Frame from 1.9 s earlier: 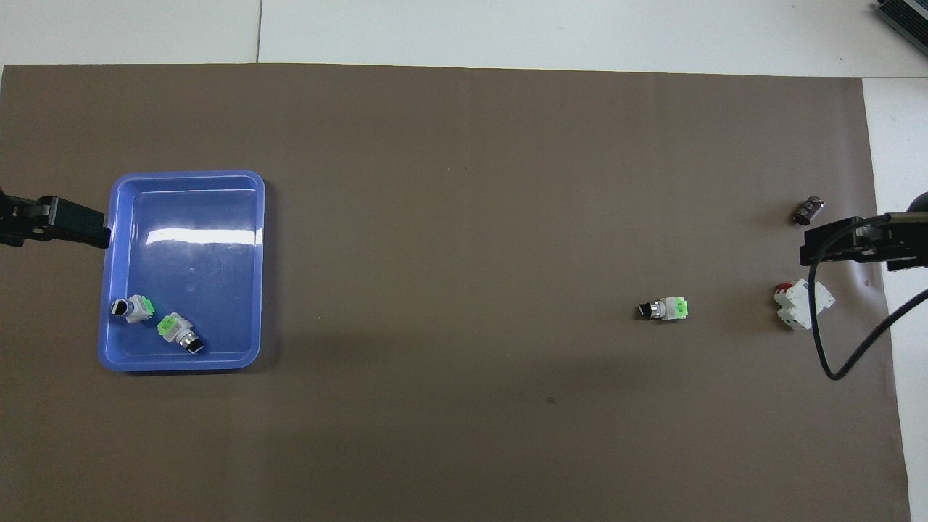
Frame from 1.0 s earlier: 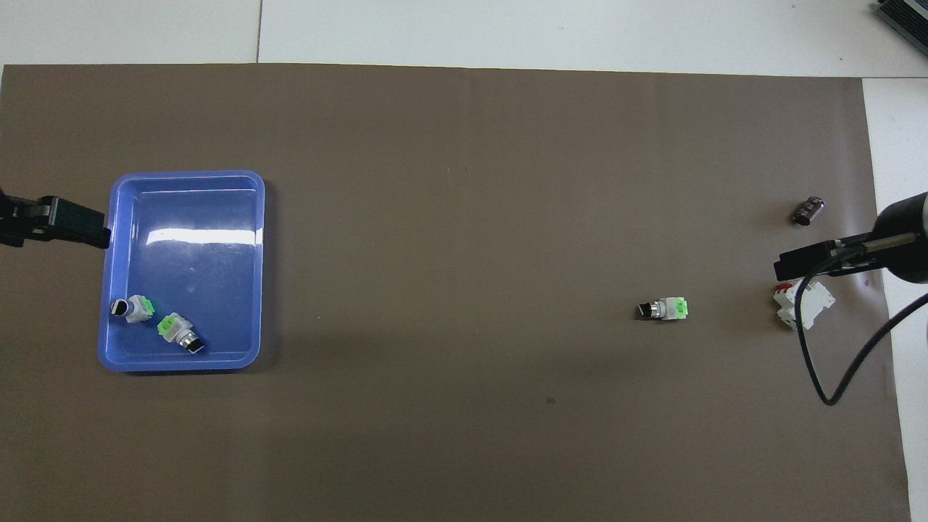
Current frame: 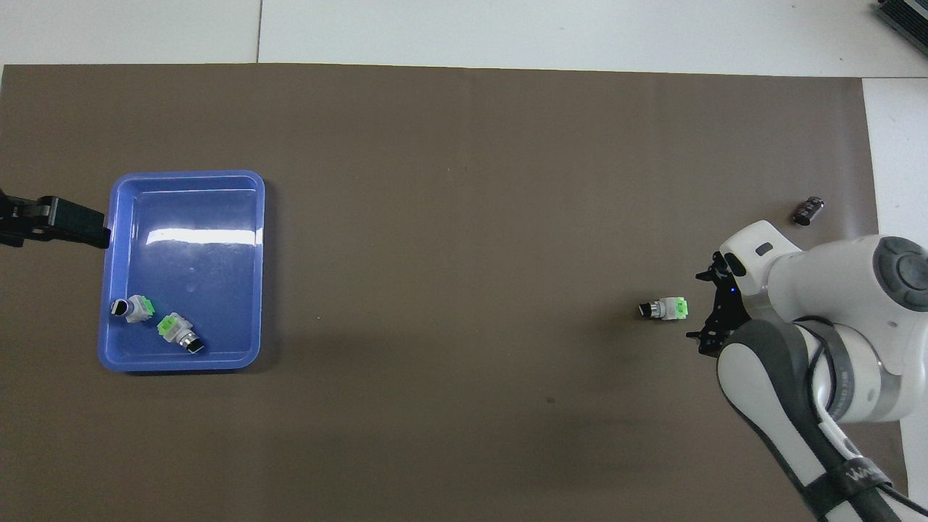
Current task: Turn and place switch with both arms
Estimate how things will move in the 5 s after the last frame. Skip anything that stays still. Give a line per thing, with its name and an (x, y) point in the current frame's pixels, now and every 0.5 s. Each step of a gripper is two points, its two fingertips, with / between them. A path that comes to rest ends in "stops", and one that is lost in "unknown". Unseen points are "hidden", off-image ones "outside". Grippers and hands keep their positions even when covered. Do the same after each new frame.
white and green rotary switch: (664, 309) (664, 309) (664, 309) (664, 309) (664, 308) (650, 307) (586, 273) (489, 257) (392, 277) (390, 273) (385, 277)
robot's left gripper: (101, 238)/(20, 237) (101, 238)/(20, 237) (101, 238)/(20, 237) (101, 238)/(20, 237) (103, 241)/(22, 240) (103, 242)/(22, 241) (112, 239)/(34, 239) (177, 205)/(121, 225) (260, 211)/(230, 236) (291, 218)/(270, 238) (336, 237)/(317, 253)
robot's right gripper: (698, 280)/(689, 334) (671, 272)/(665, 323) (668, 275)/(664, 326) (666, 281)/(663, 328) (666, 291)/(663, 324) (657, 298)/(657, 320) (595, 250)/(597, 275) (486, 240)/(483, 271) (386, 259)/(378, 293) stops

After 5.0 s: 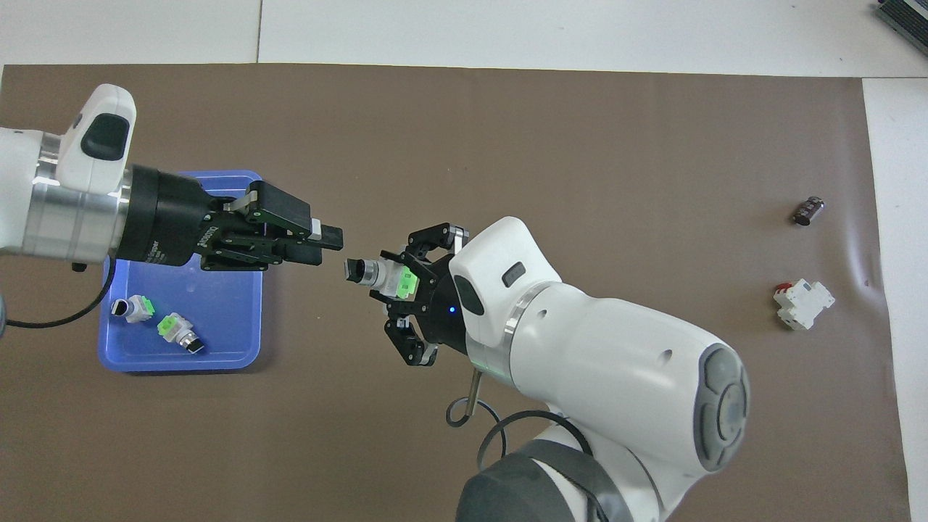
robot's left gripper: (338, 238)/(319, 254) (356, 251)/(338, 264) (358, 266)/(344, 275) (359, 279)/(349, 285) (357, 282)/(353, 285) stops

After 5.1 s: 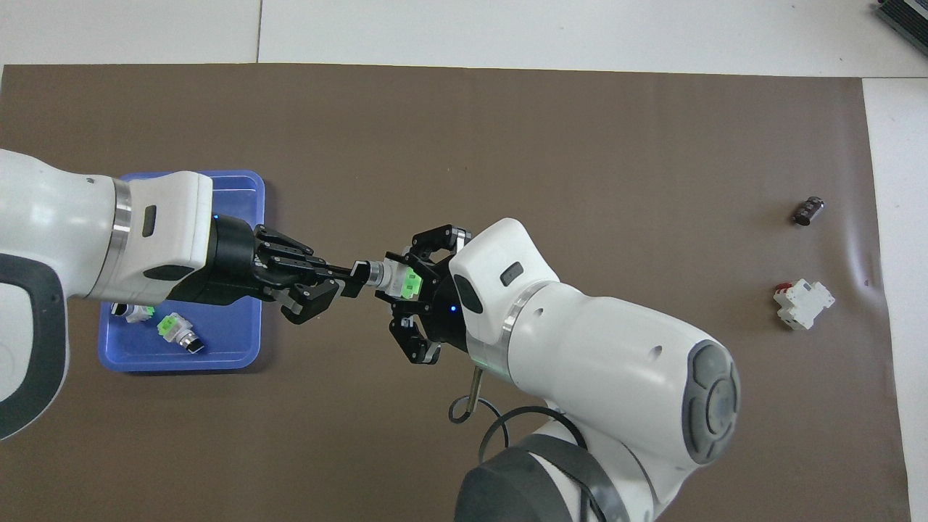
white and green rotary switch: (387, 278) (420, 290) (370, 271) (252, 224) (181, 260) (192, 275) (203, 278) stops
robot's left gripper: (355, 285)/(352, 280) (400, 301)/(396, 296) (365, 274)/(361, 269) (226, 235)/(221, 231) (156, 269)/(150, 266) (176, 282)/(170, 280) (179, 268)/(152, 261) (155, 222)/(86, 213) (214, 234)/(133, 226) (166, 220)/(85, 217) (145, 213)/(65, 210)
robot's right gripper: (390, 256)/(382, 289) (417, 227)/(393, 298) (404, 227)/(379, 304) (403, 226)/(377, 303) (500, 174)/(465, 243) (645, 138)/(600, 191) (735, 151)/(670, 178) (832, 179)/(754, 186) outside/(847, 224) (919, 241)/(839, 235) (918, 242)/(838, 235)

